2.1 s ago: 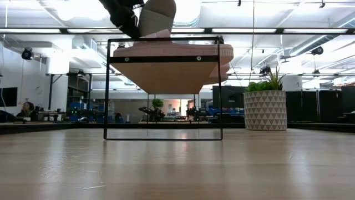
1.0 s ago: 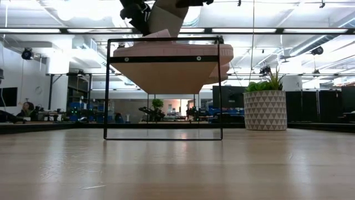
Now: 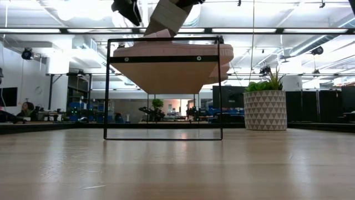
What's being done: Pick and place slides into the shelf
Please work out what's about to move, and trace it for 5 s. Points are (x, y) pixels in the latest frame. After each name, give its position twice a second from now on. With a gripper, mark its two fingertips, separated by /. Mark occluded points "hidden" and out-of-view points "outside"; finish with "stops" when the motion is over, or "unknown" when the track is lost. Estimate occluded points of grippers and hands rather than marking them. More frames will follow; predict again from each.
light gray slide sandal: (169, 14) (167, 12) (165, 9) (163, 8) (162, 7) (163, 9) (144, 7) (133, 1) stops
robot's left gripper: (139, 27)/(138, 30) (147, 2)/(147, 7) outside outside/(153, 1) outside outside (150, 0)/(150, 0) outside outside outside outside
robot's right gripper: (178, 7)/(178, 7) (182, 4)/(183, 4) outside outside outside outside outside outside outside outside outside

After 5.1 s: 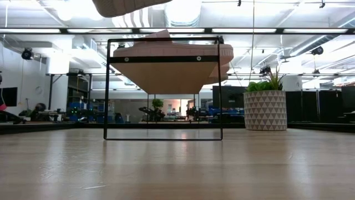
light gray slide sandal: (131, 0) (148, 13) (165, 25) (182, 38) hidden hidden hidden hidden hidden hidden hidden
robot's right gripper: outside outside outside (199, 30)/(199, 30) (197, 53)/(197, 53) (202, 60)/(201, 59) (205, 65)/(202, 62) (210, 71)/(208, 68) (214, 69)/(212, 67) (201, 57)/(203, 60) (201, 72)/(201, 72)

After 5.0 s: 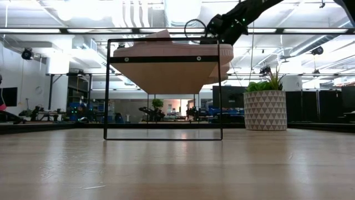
robot's left gripper: outside outside outside outside outside outside (119, 5)/(119, 4) (91, 9)/(91, 9) (88, 39)/(88, 39) (90, 50)/(90, 50) (91, 52)/(91, 52)
robot's right gripper: (201, 72)/(201, 72) (205, 72)/(206, 72) (187, 57)/(188, 57) (183, 72)/(183, 72) (186, 63)/(186, 63) (187, 19)/(187, 19) (197, 11)/(197, 11) (202, 24)/(202, 24) (203, 28)/(203, 28) (215, 38)/(215, 38) (245, 37)/(245, 38)

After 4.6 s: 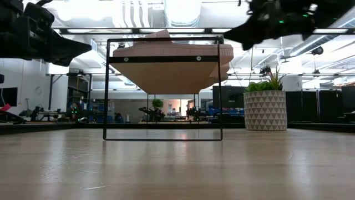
robot's left gripper: (90, 51)/(90, 51) (91, 52)/(91, 52) (90, 59)/(90, 59) (87, 52)/(87, 52) stops
robot's right gripper: (220, 37)/(220, 37) (250, 33)/(250, 33) (279, 42)/(278, 42) (278, 52)/(278, 52) (278, 56)/(278, 56) stops

